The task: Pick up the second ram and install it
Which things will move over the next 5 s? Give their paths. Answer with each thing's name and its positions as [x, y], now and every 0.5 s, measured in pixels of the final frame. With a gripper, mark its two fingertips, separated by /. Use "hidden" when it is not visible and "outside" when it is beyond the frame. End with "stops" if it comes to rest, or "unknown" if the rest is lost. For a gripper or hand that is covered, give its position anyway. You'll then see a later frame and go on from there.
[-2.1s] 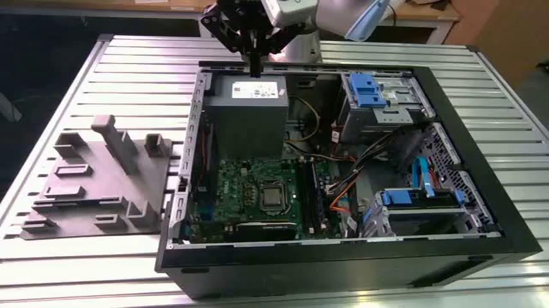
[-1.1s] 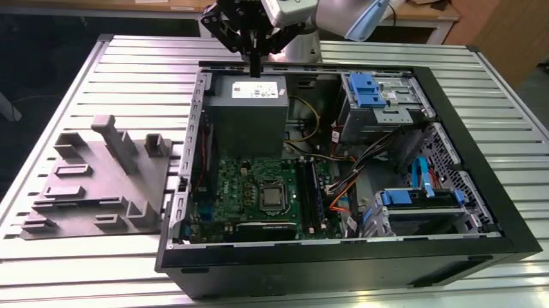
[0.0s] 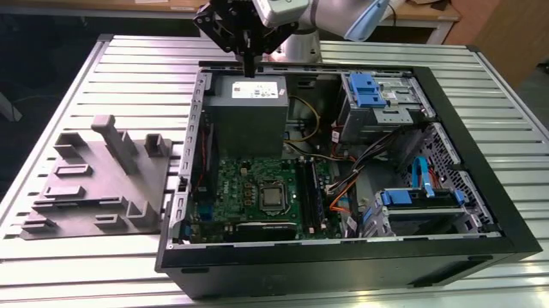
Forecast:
gripper: [250, 81]/[250, 81] [243, 82]/[243, 82] [237, 82]/[237, 82] [231, 82]/[230, 82] [225, 83]/[225, 83] [216, 83]/[216, 83] [210, 83]/[210, 83] [203, 84]/[203, 84] [196, 85]/[196, 85] [190, 85]/[190, 85] [182, 86]/[182, 86]

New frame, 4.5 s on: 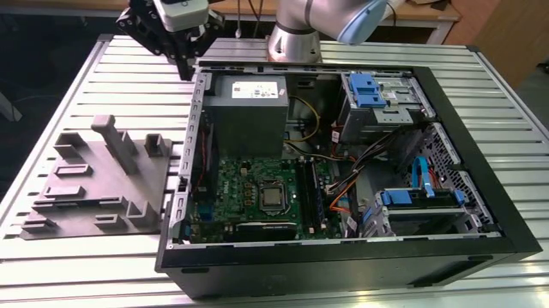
gripper: [190, 85]/[190, 85] [182, 86]/[182, 86] [177, 87]/[176, 87] [169, 88]/[168, 88] [159, 90]/[159, 90] [152, 92]/[152, 92] [144, 95]/[143, 95] [136, 97]/[136, 97] [129, 100]/[128, 100] stops

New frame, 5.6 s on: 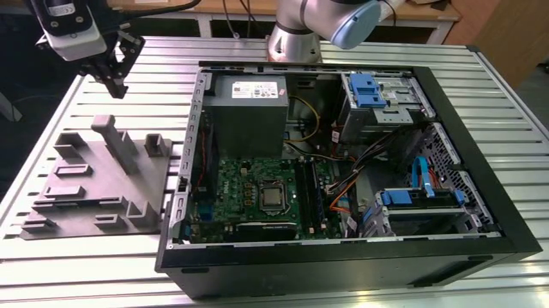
gripper: [124, 104]/[124, 104] [122, 108]/[122, 108] [120, 113]/[120, 113] [116, 118]/[116, 118] [112, 123]/[112, 123] [108, 127]/[107, 127] [103, 132]/[103, 132] [97, 137]/[97, 137] [91, 141]/[90, 141] [84, 145]/[84, 145] [80, 150]/[79, 150]

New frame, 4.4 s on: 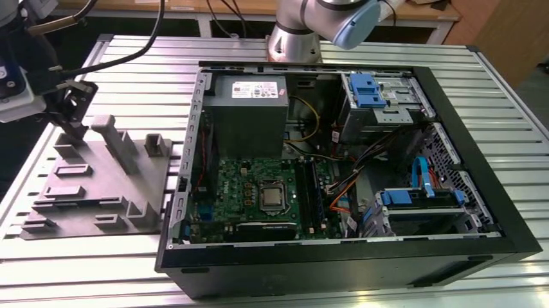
gripper: [85, 145]/[85, 145] [80, 149]/[80, 149] [78, 153]/[78, 153] [76, 158]/[76, 158] [76, 162]/[76, 162] stops

